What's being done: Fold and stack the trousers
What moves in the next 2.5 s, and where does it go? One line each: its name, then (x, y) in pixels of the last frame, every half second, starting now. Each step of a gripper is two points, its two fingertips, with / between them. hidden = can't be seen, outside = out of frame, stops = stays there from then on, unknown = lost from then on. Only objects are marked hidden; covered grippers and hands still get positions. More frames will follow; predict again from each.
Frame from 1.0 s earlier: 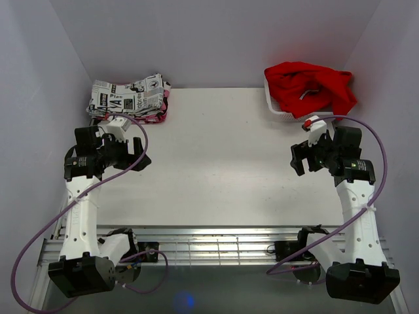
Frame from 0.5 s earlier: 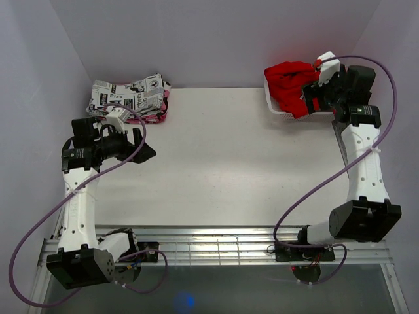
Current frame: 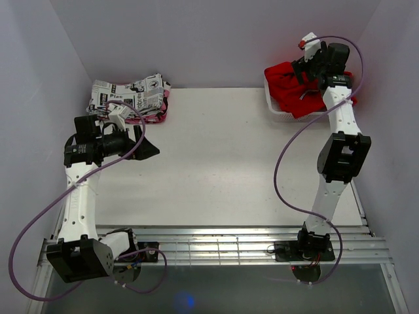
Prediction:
red trousers: (309, 88) (309, 88) (308, 89) (318, 81) (330, 69) (342, 58)
robot's right gripper: (296, 73)/(313, 61) (289, 92)/(303, 80) (291, 99)/(302, 86) (310, 65)/(310, 65) outside outside

